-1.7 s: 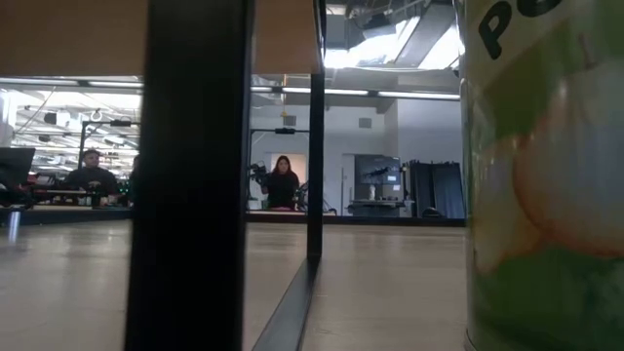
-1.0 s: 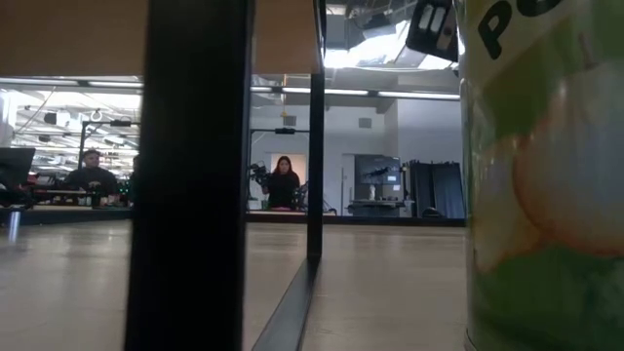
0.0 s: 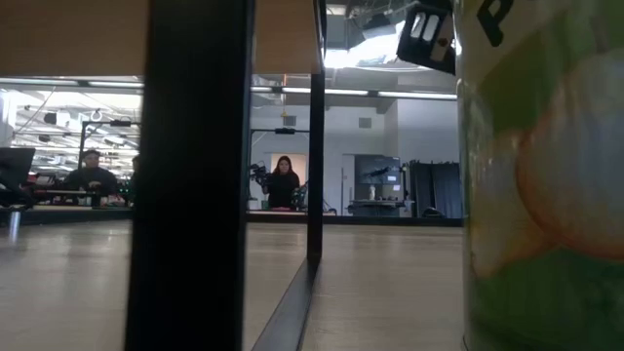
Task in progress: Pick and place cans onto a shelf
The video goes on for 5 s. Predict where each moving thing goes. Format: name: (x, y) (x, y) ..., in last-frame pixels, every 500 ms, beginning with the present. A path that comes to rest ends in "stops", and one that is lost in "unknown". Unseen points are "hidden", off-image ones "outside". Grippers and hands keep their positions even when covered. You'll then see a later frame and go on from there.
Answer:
green pear can: (558, 164) (563, 163) (557, 158) (550, 126) (501, 47) (410, 7) hidden hidden hidden hidden hidden

